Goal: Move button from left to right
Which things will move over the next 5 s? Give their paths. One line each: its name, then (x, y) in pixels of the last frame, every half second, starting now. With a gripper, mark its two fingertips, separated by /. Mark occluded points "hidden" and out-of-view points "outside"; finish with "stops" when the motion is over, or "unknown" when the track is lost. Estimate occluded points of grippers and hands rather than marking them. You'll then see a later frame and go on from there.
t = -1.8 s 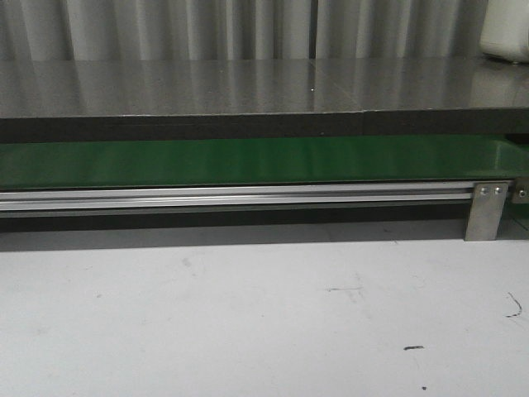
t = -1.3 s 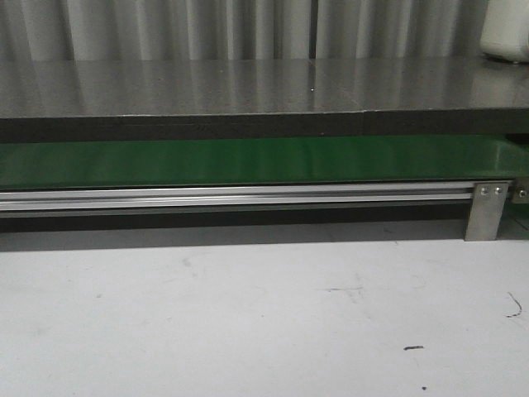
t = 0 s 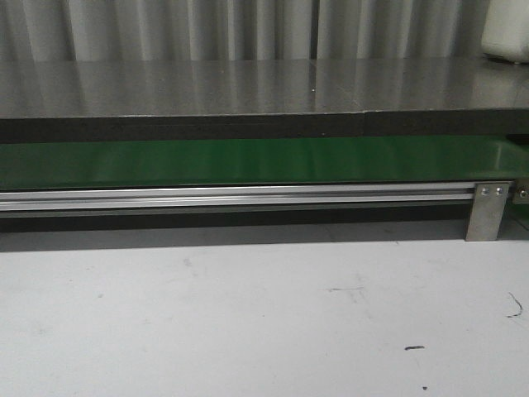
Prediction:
orange and black push button: hidden hidden hidden hidden (35, 151) (71, 151) (108, 150) (146, 149) (184, 148) (222, 147) (259, 147)

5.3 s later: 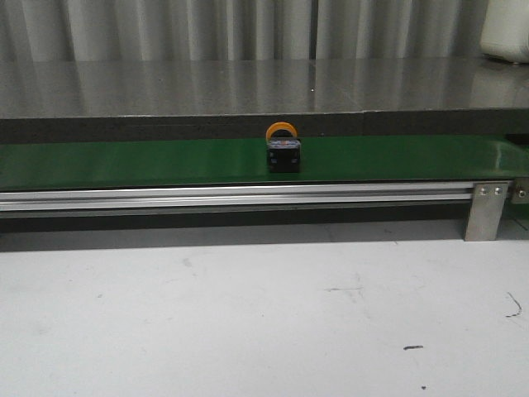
orange and black push button: (283, 146) (319, 145) (357, 144) (394, 143) (429, 143) (441, 141) (476, 115) hidden hidden hidden hidden
black gripper: outside outside outside (426, 116)/(493, 117) (412, 143)/(480, 144) (425, 148)/(462, 146) (460, 121)/(499, 118) outside outside outside outside

